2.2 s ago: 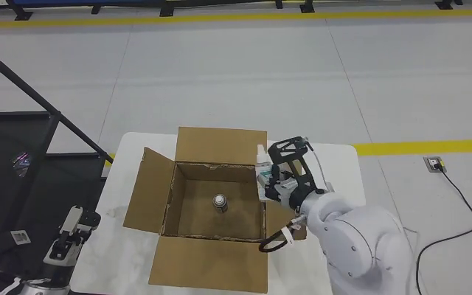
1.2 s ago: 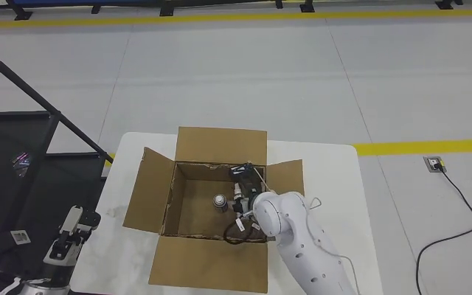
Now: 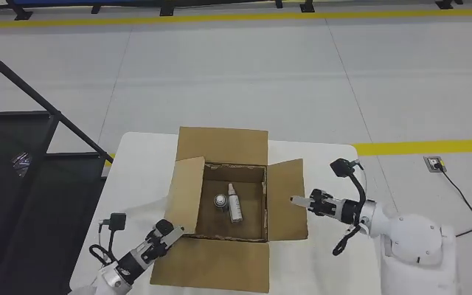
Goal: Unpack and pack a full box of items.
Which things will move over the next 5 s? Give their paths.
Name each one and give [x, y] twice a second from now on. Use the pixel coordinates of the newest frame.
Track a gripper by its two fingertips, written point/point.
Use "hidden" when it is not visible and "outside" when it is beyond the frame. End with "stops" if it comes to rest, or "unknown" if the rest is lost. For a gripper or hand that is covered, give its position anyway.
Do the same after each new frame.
robot's left gripper: [169, 224]/[182, 229] [170, 224]/[184, 226] [165, 224]/[178, 225] [132, 226]/[136, 226] [148, 282]/[155, 288] [160, 264]/[157, 273] [159, 229]/[158, 231] [165, 219]/[173, 219] [172, 219]/[184, 217] [176, 217]/[189, 215] [171, 209]/[181, 206]
robot's right gripper: [291, 199]/[313, 198] [260, 225]/[271, 202] [225, 229]/[250, 208] [231, 227]/[256, 200] [247, 188]/[272, 181] [258, 150]/[283, 159] [251, 141]/[267, 150] [266, 151]/[266, 149] [262, 183]/[260, 181] [251, 179]/[254, 189] [248, 190]/[253, 199]

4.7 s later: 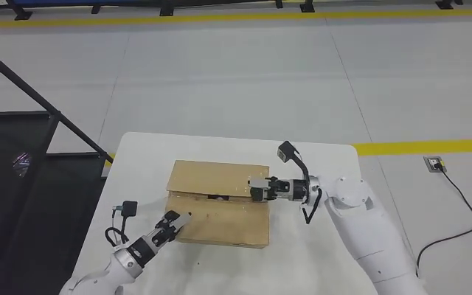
clear tape strip: [145, 208] [145, 208] [145, 208] [144, 208] [135, 202] [116, 186] [141, 180] [161, 176] [177, 180] [194, 185] [200, 187]
robot's left gripper: [177, 216]/[190, 214] [147, 204]/[151, 198] [119, 207]/[115, 193] [151, 226]/[146, 201] [155, 203]/[140, 180] [131, 190]/[113, 173] [145, 184]/[130, 170] [163, 183]/[158, 171] [184, 185]/[187, 174] [195, 187]/[206, 177] [206, 190]/[222, 182]
robot's right gripper: [250, 182]/[252, 191] [247, 190]/[252, 199] [247, 190]/[252, 199] [247, 190]/[252, 199] [247, 190]/[252, 199] [247, 190]/[252, 199] [247, 190]/[252, 199] [247, 190]/[252, 199] [247, 190]/[252, 199] [248, 192]/[253, 198] [255, 195]/[259, 201]

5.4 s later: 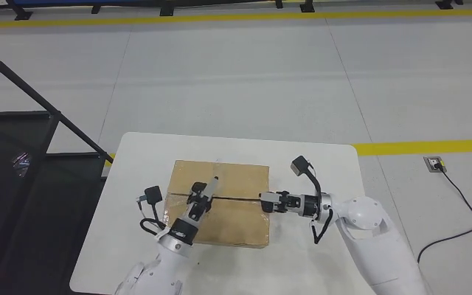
robot's left gripper: [204, 185]/[217, 178] [192, 182]/[198, 169] [204, 188]/[214, 176] [219, 188]/[234, 179] [181, 174]/[180, 154] [191, 178]/[193, 156] [205, 180]/[219, 161] [217, 179]/[232, 162] [231, 182]/[250, 167] [206, 175]/[210, 156] [194, 186]/[192, 167]
robot's right gripper: [261, 195]/[263, 202] [271, 198]/[270, 203] [278, 199]/[275, 204] [281, 198]/[278, 204] [283, 200]/[280, 206] [281, 199]/[281, 203] [285, 195]/[284, 200] [284, 195]/[284, 201] [285, 196]/[284, 202] [279, 187]/[277, 190] [255, 175]/[268, 184]

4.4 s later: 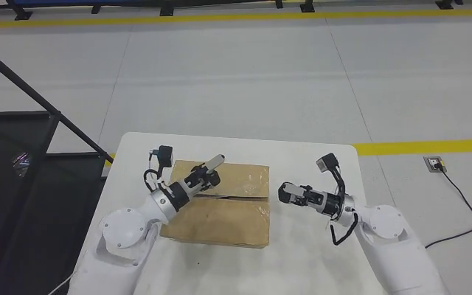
robot's left gripper: [215, 174]/[223, 156] [196, 185]/[194, 166] [195, 186]/[192, 168] [192, 190]/[189, 172] [191, 194]/[186, 176] [188, 191]/[183, 171] [180, 172]/[170, 148] [178, 166]/[167, 141] stops
robot's right gripper: [285, 187]/[280, 191] [255, 177]/[269, 187] [260, 167]/[274, 171] [259, 179]/[274, 185] [257, 176]/[266, 189] [254, 165]/[258, 177] [259, 180]/[262, 179] [238, 172]/[254, 178] [234, 179]/[251, 188] [232, 173]/[246, 188] [231, 174]/[243, 187]

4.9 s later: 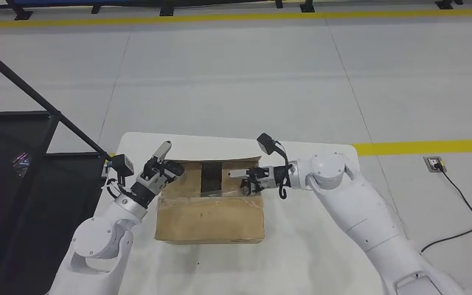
robot's left gripper: [179, 166]/[168, 141] [179, 166]/[167, 141] [181, 167]/[169, 142] [178, 170]/[165, 146] [179, 174]/[166, 151] [177, 182]/[165, 161] [160, 179]/[146, 157] [175, 184]/[172, 160] [174, 187]/[173, 164] stops
robot's right gripper: [230, 173]/[243, 188] [235, 184]/[244, 191] [239, 191]/[247, 195] [238, 196]/[238, 196] [228, 198]/[228, 198] [222, 200]/[222, 200] [219, 202]/[219, 202] [221, 198]/[222, 198] [227, 195]/[228, 195] [232, 192]/[248, 195] [232, 189]/[253, 187]

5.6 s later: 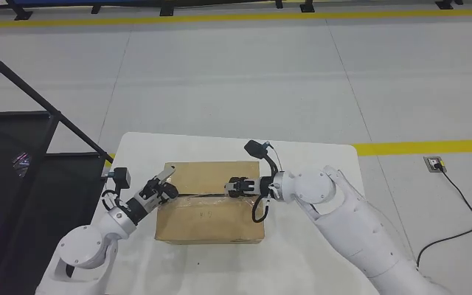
robot's left gripper: [173, 188]/[172, 166] [163, 185]/[151, 164] [178, 190]/[176, 169] [170, 193]/[163, 170] [166, 194]/[154, 173] [158, 199]/[143, 175] [160, 198]/[145, 175] [163, 204]/[150, 181] [155, 200]/[137, 177] [156, 197]/[138, 175] [151, 194]/[130, 173]
robot's right gripper: [223, 186]/[228, 187] [227, 186]/[229, 187] [228, 187]/[229, 188] [220, 189]/[220, 189] [211, 193]/[211, 193] [201, 194]/[201, 194] [190, 199]/[190, 199] [187, 200]/[187, 200] [197, 200]/[197, 200] [222, 196]/[223, 196] [249, 195]/[250, 195]

